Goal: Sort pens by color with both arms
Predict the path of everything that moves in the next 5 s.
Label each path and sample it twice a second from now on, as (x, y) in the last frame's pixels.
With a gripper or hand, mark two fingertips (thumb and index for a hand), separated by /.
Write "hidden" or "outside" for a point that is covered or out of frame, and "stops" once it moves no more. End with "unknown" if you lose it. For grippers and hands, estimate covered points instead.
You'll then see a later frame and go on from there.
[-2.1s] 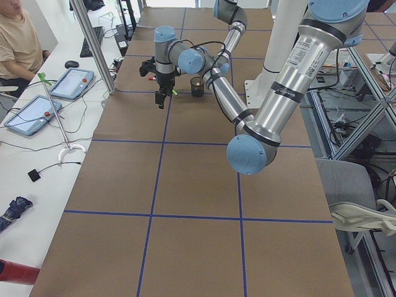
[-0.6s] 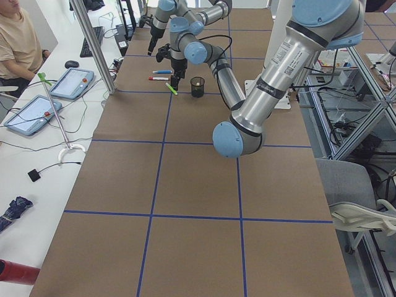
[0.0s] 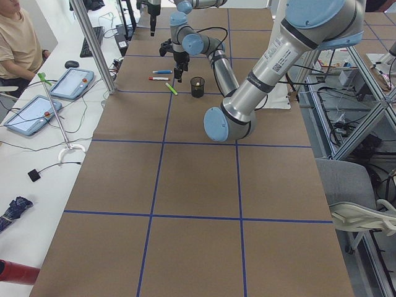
human hand on the left: outside (22, 25)/(27, 25) (18, 16)/(23, 15) (13, 6)/(18, 4) (25, 21)/(31, 20) (38, 36)/(44, 36) (51, 51)/(57, 53) (53, 52)/(60, 56) stops
robot's left gripper: (180, 82)/(186, 72) (186, 80)/(192, 70) (189, 80)/(193, 72) (193, 81)/(196, 76) (197, 83)/(200, 79) (197, 85)/(200, 80) (196, 86)/(199, 81) stops
robot's right gripper: (153, 36)/(153, 29) (159, 25)/(157, 18) stops

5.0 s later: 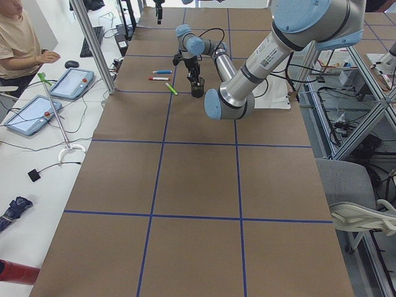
human hand on the left: (54, 53)/(61, 56) (54, 53)/(60, 56) (54, 53)/(60, 56) (35, 36)/(40, 37) (4, 10)/(8, 6) stops

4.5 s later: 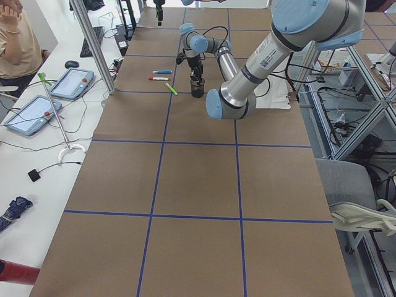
yellow marker pen: (197, 87) (197, 84) (197, 82) (186, 78) (173, 74) (160, 70) (156, 76) (155, 86) (153, 95) stops
human hand on the left: (3, 11)/(7, 7) (3, 11)/(7, 7) (3, 12)/(7, 8) (14, 22)/(19, 20) (28, 35)/(33, 35) (43, 48)/(48, 50) (46, 52)/(51, 53) stops
robot's left gripper: (199, 86)/(201, 83) (199, 84)/(201, 82) (201, 78)/(202, 76) (199, 66)/(200, 65) (187, 61)/(188, 59) (170, 67)/(170, 65) (154, 81)/(154, 79) (157, 91)/(157, 89) (161, 95)/(161, 92) (162, 95)/(164, 85) (160, 97)/(164, 87)

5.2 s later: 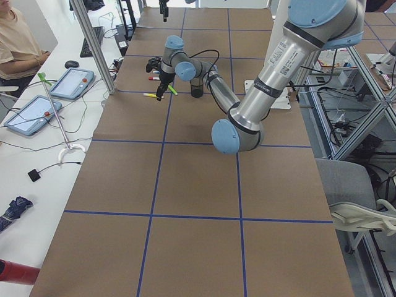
robot's left gripper: (158, 101)/(164, 92) (147, 127)/(158, 116) (150, 172)/(158, 154) (158, 206)/(163, 184) (166, 221)/(171, 198) (165, 218)/(171, 195) stops
robot's right gripper: (166, 22)/(163, 14) (175, 10)/(171, 4) (188, 6)/outside (195, 5)/outside stops

